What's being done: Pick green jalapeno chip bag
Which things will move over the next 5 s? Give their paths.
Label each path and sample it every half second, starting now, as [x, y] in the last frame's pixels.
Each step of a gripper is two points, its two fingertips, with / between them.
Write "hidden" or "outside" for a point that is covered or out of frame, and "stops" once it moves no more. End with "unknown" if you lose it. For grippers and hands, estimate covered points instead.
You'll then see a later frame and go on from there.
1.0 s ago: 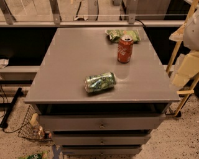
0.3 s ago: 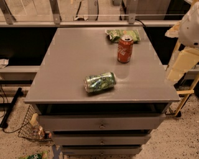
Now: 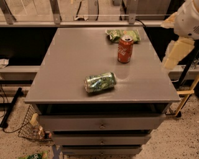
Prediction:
robot gripper: [164, 70]/[161, 25] [162, 58]/[163, 14] [158, 53]/[165, 11] [153, 50]/[166, 11] [148, 48]/[165, 11] [142, 45]/[158, 12] [137, 43]/[153, 12] [132, 41]/[148, 14] [126, 38]/[143, 16] [126, 39]/[142, 19] [125, 40]/[140, 23]

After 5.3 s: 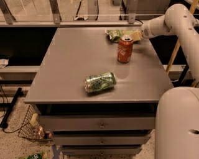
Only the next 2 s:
green jalapeno chip bag: [123, 36] [123, 36] [123, 35] [123, 32] [123, 21]
robot gripper: [125, 41]/[139, 26] [126, 41]/[138, 29] [127, 41]/[133, 34] [129, 35]/[131, 31] [132, 20]/[132, 17]

